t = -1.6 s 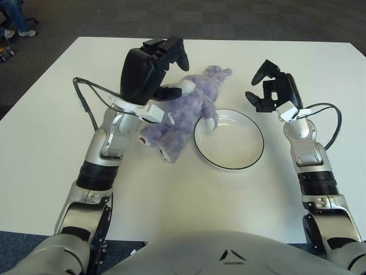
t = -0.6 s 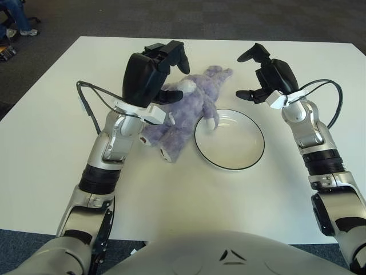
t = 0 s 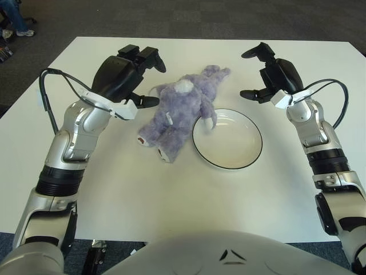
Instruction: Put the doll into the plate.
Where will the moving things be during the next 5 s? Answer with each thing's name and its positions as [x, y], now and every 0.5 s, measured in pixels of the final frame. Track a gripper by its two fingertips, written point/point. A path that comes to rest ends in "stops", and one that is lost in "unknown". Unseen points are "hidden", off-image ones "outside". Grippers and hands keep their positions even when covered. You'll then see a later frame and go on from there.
left gripper: [159, 101]/[165, 72] [158, 107]/[168, 69] [157, 112]/[171, 65] [158, 118]/[176, 64] [167, 122]/[185, 66] [180, 126]/[196, 72] [185, 127]/[201, 78] [183, 127]/[198, 82] [183, 123]/[195, 90] [182, 120]/[193, 94] [183, 118]/[194, 94]
right gripper: [240, 93]/[241, 56] [241, 94]/[241, 56] [241, 95]/[241, 57] [242, 95]/[241, 57] [242, 95]/[242, 56] [242, 95]/[243, 55] [243, 94]/[244, 54] [244, 92]/[246, 53] [245, 92]/[247, 53] [246, 91]/[249, 53] [243, 92]/[244, 54]

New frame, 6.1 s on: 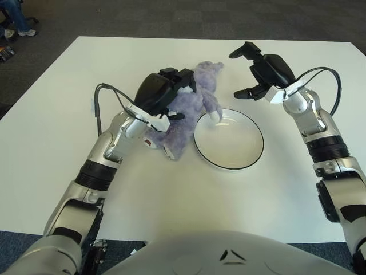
purple plush bunny doll: [185, 108] [188, 107] [189, 107] [190, 107] [191, 108] [192, 109] [193, 110] [193, 111] stops
left gripper: [185, 116]/[195, 92] [186, 117]/[197, 92] [188, 116]/[199, 92] [190, 116]/[201, 91] [191, 117]/[202, 92] [192, 117]/[203, 92] [194, 117]/[205, 92] [195, 117]/[205, 92] stops
right gripper: [234, 95]/[229, 57] [231, 98]/[222, 57] [228, 101]/[216, 61] [226, 101]/[212, 63] [225, 100]/[206, 64] [223, 99]/[201, 65] [221, 96]/[197, 61] [219, 96]/[192, 61] [216, 95]/[190, 64] [215, 96]/[192, 70] [217, 96]/[195, 75]

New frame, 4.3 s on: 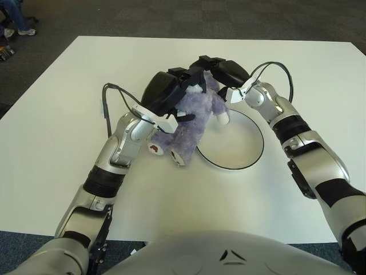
purple plush bunny doll: [192, 112] [192, 113] [194, 113] [197, 112] [199, 112] [201, 112] [203, 109] [205, 104] [206, 102] [208, 107] [211, 114]
left gripper: [195, 117]/[205, 93] [196, 117]/[206, 93] [198, 117]/[208, 93] [200, 116]/[210, 92] [202, 116]/[210, 91] [204, 116]/[210, 90] [206, 114]/[210, 82] [208, 111]/[210, 71] [209, 108]/[209, 64] [206, 108]/[208, 67] [204, 111]/[209, 75]
right gripper: [215, 95]/[190, 68] [216, 96]/[194, 74] [218, 95]/[196, 74] [220, 90]/[196, 72] [222, 89]/[199, 70] [225, 89]/[202, 69] [229, 87]/[205, 66] [232, 84]/[208, 62] [238, 83]/[214, 61] [244, 90]/[222, 67] [248, 101]/[228, 75]

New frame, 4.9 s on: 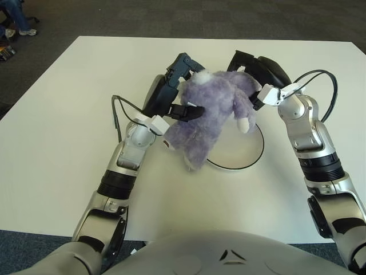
purple plush bunny doll: [210, 112] [216, 119] [218, 124] [219, 127] [221, 131] [224, 132] [228, 132] [230, 132] [230, 132] [231, 133] [233, 135]
left gripper: [204, 110]/[208, 73] [205, 117]/[212, 82] [206, 119]/[215, 88] [206, 121]/[215, 91] [206, 123]/[215, 94] [207, 126]/[217, 91] [208, 129]/[218, 85] [208, 130]/[218, 79] [206, 129]/[215, 75] [200, 118]/[207, 64] [180, 92]/[180, 46]
right gripper: [247, 99]/[226, 73] [252, 108]/[233, 81] [255, 115]/[238, 87] [255, 121]/[240, 93] [257, 126]/[242, 99] [260, 128]/[244, 100] [269, 127]/[250, 92] [278, 125]/[256, 83] [287, 120]/[259, 74] [303, 105]/[268, 62] [312, 93]/[275, 57]

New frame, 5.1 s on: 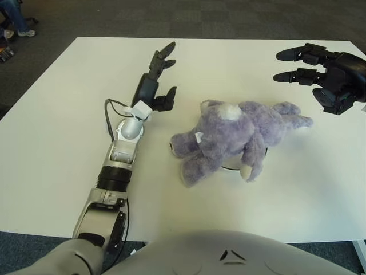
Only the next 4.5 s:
purple plush bunny doll: [234, 136] [234, 136] [234, 136] [234, 136] [234, 136] [234, 136] [233, 136] [232, 137] [229, 139] [226, 142]
left gripper: [176, 87]/[174, 42] [163, 73]/[161, 40] [155, 64]/[159, 50] [146, 62]/[148, 56] [144, 66]/[147, 62] [144, 72]/[148, 69] [145, 78]/[149, 76] [147, 81]/[151, 79] [148, 82]/[153, 80] [149, 83]/[154, 81]
right gripper: [313, 91]/[276, 56] [314, 85]/[281, 53] [315, 62]/[303, 46] [316, 61]/[306, 61] [310, 70]/[302, 72] [301, 78]/[296, 82] [290, 92]/[288, 92] [287, 95]/[287, 93] [284, 97]/[283, 94] [283, 98]/[280, 95]

